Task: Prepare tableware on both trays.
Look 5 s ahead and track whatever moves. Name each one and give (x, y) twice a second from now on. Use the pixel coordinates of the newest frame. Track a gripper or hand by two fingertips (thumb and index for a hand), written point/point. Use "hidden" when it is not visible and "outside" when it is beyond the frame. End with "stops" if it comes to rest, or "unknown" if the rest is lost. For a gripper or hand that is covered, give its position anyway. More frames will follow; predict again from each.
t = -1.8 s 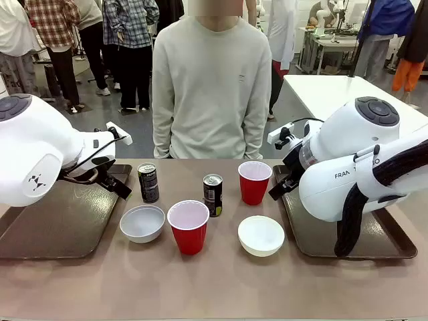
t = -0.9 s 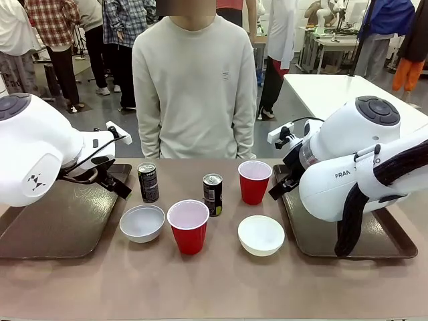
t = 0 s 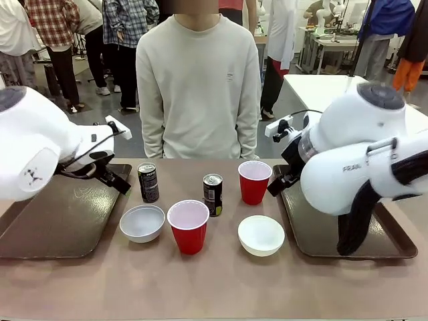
black drink can: (213, 195) (213, 195) (213, 195) (213, 195) (213, 195) (213, 195) (213, 195) (213, 195) (213, 195) (207, 167) (200, 139)
hand on the right: outside outside outside outside outside outside outside outside (210, 136)/(211, 144) (209, 129)/(201, 137) (208, 122)/(191, 130)
robot's left gripper: (128, 192)/(106, 178) (103, 205)/(87, 188) (94, 210)/(78, 193) (71, 189)/(67, 187) (11, 166)/(12, 184) (7, 164)/(6, 183) (6, 168)/(4, 186) (6, 168)/(4, 186) (6, 168)/(4, 186) (8, 168)/(5, 186) (63, 169)/(44, 173)
robot's right gripper: (294, 178)/(271, 193) (331, 212)/(301, 223) (338, 217)/(306, 227) (358, 199)/(343, 179) (394, 198)/(387, 171) (409, 187)/(402, 161) stops

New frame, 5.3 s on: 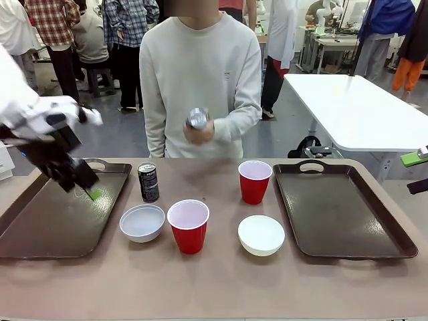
black drink can: (197, 122) (200, 85) (283, 122) (333, 176) stops
light grey bowl: (142, 223) (142, 223) (142, 223) (142, 223) (142, 223) (142, 223) (148, 220) (137, 202) (110, 177) (92, 178) (41, 181)
red plastic cup: (189, 226) (189, 226) (189, 226) (189, 226) (189, 226) (189, 226) (189, 226) (189, 226) (189, 226) (189, 226) (185, 213)
hand on the left: outside outside outside outside outside outside outside (169, 155)/(163, 159) (190, 153)/(178, 161) (206, 204)/(166, 219) (198, 202)/(166, 217)
hand on the right: (207, 117)/(185, 126) (211, 82)/(187, 88) (273, 120)/(292, 120) (324, 179)/(346, 173) (313, 156)/(325, 154) outside outside outside outside outside outside
robot's left gripper: (98, 200)/(74, 192) (122, 232)/(97, 217) (141, 228)/(114, 217) (142, 229)/(116, 217) (141, 219)/(121, 213) (140, 222)/(125, 219) (134, 217)/(132, 217) (125, 208)/(124, 208) (90, 175)/(89, 175) (71, 179)/(70, 179) (16, 184)/(15, 185)

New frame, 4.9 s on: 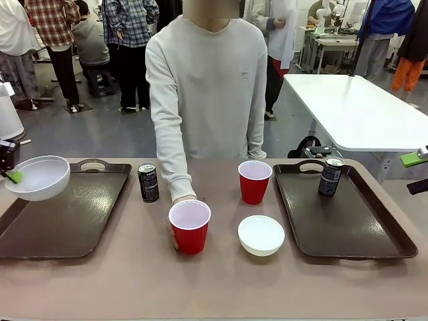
light grey bowl: (38, 178) (52, 195) (66, 203) (61, 200) (57, 196) (76, 203) (82, 212) stops
red plastic cup: (190, 226) (167, 159) (81, 152) (78, 164) (74, 176) (73, 181) stops
hand on the left: (203, 215)/(170, 229) (177, 150)/(148, 170) (102, 148)/(68, 156) outside outside outside outside outside outside outside outside
hand on the right: outside outside outside outside outside outside outside outside outside (234, 157)/(246, 162) (243, 158)/(272, 167)
robot's left gripper: (18, 181)/(16, 181) (34, 196)/(32, 196) (47, 203)/(46, 203) (23, 197)/(21, 197) (24, 198)/(22, 197) (56, 203)/(55, 203) (71, 214)/(59, 215) (75, 213)/(51, 215) (76, 204)/(46, 206) (77, 183)/(41, 182) (77, 185)/(40, 184)

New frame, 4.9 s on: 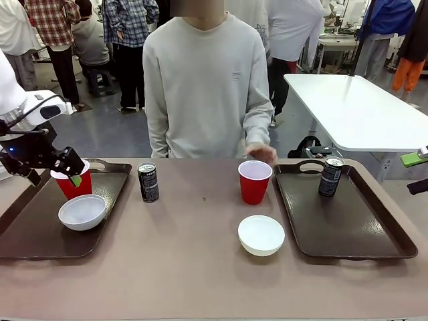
red plastic cup: (254, 182) (254, 182) (234, 157) (196, 73) (197, 68) (193, 86) (230, 125) (296, 176) (309, 186) (309, 187) hidden
hand on the right: (245, 154)/(273, 162) (238, 174)/(271, 184) (224, 150)/(247, 169) (213, 76)/(181, 86) (215, 71)/(181, 80) (208, 83)/(188, 93) (234, 119)/(235, 125) (283, 168)/(305, 165) (286, 167)/(304, 164) (279, 156)/(288, 154) outside
robot's left gripper: (77, 184)/(40, 183) (92, 180)/(64, 188) (38, 141)/(46, 174) (41, 144)/(51, 180) (44, 148)/(51, 178) (42, 150)/(45, 177) stops
robot's right gripper: (409, 189)/(402, 163) (409, 189)/(402, 163) (406, 202)/(403, 172) (414, 210)/(392, 189) (380, 208)/(344, 194) (354, 213)/(318, 202) (351, 204)/(314, 197) (356, 209)/(315, 206) (407, 217)/(359, 214) (373, 212)/(330, 209) (315, 222)/(278, 222)

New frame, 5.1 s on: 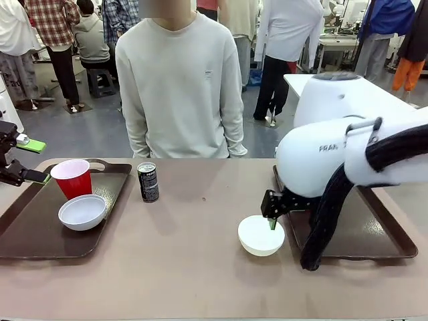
black drink can: (148, 183) (148, 183) (148, 183) (148, 183) (148, 183) (148, 183) (133, 169) (103, 166) (102, 171) stops
hand on the left: outside outside outside outside outside (160, 176)/(141, 183) (143, 162)/(123, 168) (113, 162)/(90, 163) (119, 166)/(94, 165) (127, 162)/(115, 165) outside
robot's right gripper: (310, 226)/(274, 226) (294, 230)/(262, 231) (280, 232)/(262, 232) (275, 233)/(269, 233) (270, 227)/(269, 227) (275, 220)/(274, 220) (277, 220)/(276, 220) (278, 218)/(272, 218) (289, 218)/(269, 218) (297, 231)/(276, 232) (287, 237)/(278, 237)

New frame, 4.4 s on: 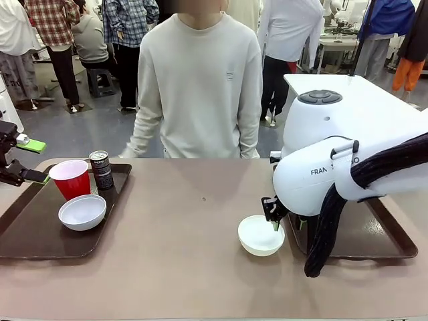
white bowl: (261, 235) (261, 232) (261, 228) (270, 211) (309, 196) (329, 193) (328, 210) (322, 216) (320, 217) (324, 219) (324, 219)
robot's right gripper: (296, 228)/(276, 228) (289, 237)/(276, 238) (282, 233)/(281, 233) (289, 205)/(288, 205) (354, 186)/(352, 186) (349, 187)/(347, 187) (350, 210)/(348, 210) (342, 213)/(341, 213) (352, 206)/(327, 208) (378, 189)/(351, 194) (392, 185)/(358, 191)

